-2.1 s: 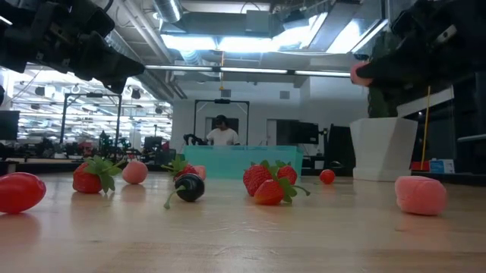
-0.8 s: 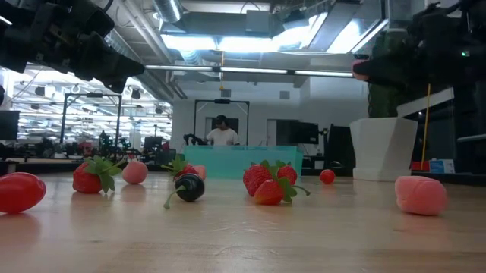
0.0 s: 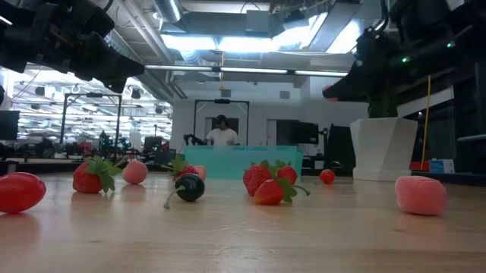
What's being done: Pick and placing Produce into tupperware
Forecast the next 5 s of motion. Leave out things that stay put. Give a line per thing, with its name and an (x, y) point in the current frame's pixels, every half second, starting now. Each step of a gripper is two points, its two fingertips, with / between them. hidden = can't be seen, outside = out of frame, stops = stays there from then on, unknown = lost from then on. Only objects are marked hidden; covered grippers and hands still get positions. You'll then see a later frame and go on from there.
pink toy peach: (331, 93) (292, 106) (279, 122) (278, 141) (283, 156) (284, 162) hidden hidden hidden hidden hidden
robot's right gripper: (323, 98)/(325, 100) (284, 112)/(285, 114) (270, 134)/(271, 135) (276, 148)/(277, 149) (277, 169)/(279, 170) (276, 168)/(278, 169) (275, 164)/(278, 166) (272, 142)/(274, 145) (270, 103)/(270, 107) (300, 77)/(298, 84) (323, 89)/(319, 97)

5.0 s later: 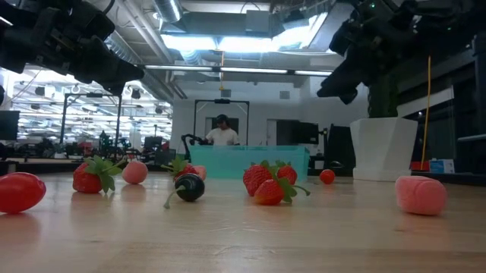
small red cherry: (327, 177) (327, 177) (327, 177) (327, 177) (327, 177) (327, 177) (327, 177) (327, 177) (327, 177) (331, 178) (414, 179)
robot's right gripper: (323, 89)/(319, 97) (332, 109)/(332, 117) (335, 117)/(334, 123) (335, 136)/(333, 141) (334, 158)/(328, 158) (332, 172)/(326, 171) (328, 171)/(323, 169) (327, 171)/(322, 169) (327, 178)/(322, 176) (331, 184)/(326, 182) (334, 186)/(333, 185)

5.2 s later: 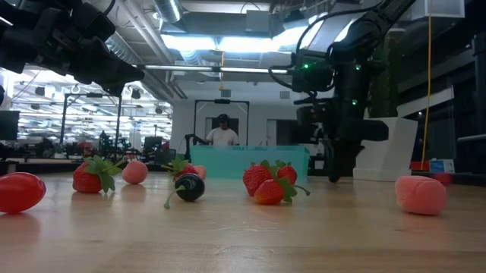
small red cherry: (441, 179) hidden hidden hidden (415, 179) stops
robot's right gripper: (332, 184)/(332, 184) (348, 187)/(346, 186) (344, 186)/(343, 185) (347, 188)/(344, 185) (354, 180)/(350, 178) (370, 154)/(366, 152) (383, 140)/(380, 140) (383, 147)/(386, 144) (389, 157)/(393, 152) (393, 160)/(396, 156) (399, 159)/(403, 154)

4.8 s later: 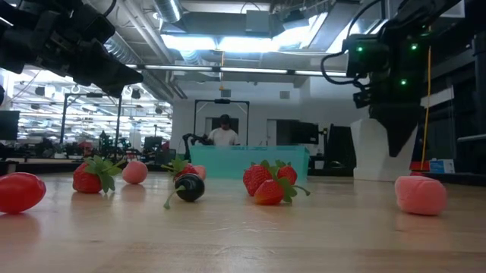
robot's right gripper: (395, 159)/(398, 154) (449, 160)/(451, 151) (433, 163)/(436, 157) (420, 161)/(425, 154) (424, 186)/(430, 177) (416, 182)/(422, 172) (412, 183)/(420, 175) (413, 182)/(420, 177) (412, 187)/(418, 183) (403, 189)/(411, 185) (403, 188)/(409, 186)

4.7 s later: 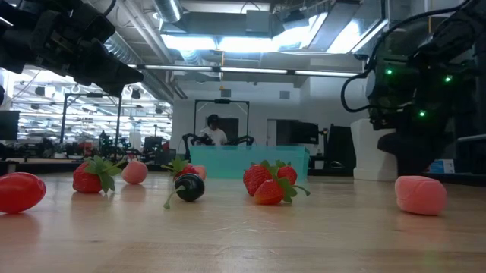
small red cherry: hidden hidden hidden (363, 142) (330, 111) (323, 79) (326, 74) (319, 85) (304, 100) (288, 122) (285, 141)
robot's right gripper: (402, 188)/(409, 185) (404, 189)/(409, 186) (389, 181)/(394, 179) (353, 148)/(357, 149) (318, 111)/(320, 116) (320, 69)/(317, 76) (318, 71)/(316, 77) (315, 82)/(316, 87) (297, 101)/(300, 104) (277, 130)/(280, 132) (281, 149)/(284, 150)

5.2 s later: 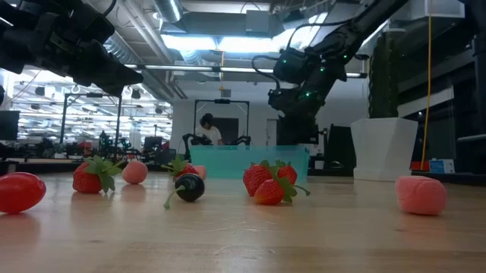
small red cherry: (286, 148) (289, 159) hidden hidden hidden hidden hidden hidden hidden hidden hidden
robot's right gripper: (278, 154)/(281, 155) (282, 164)/(284, 165) (280, 163)/(285, 165) (281, 156)/(285, 159) (280, 104)/(282, 110) (315, 62)/(311, 71) (339, 52)/(331, 67) (354, 53)/(344, 73) (357, 77)/(346, 93) (391, 102)/(376, 117) (417, 112)/(400, 124)

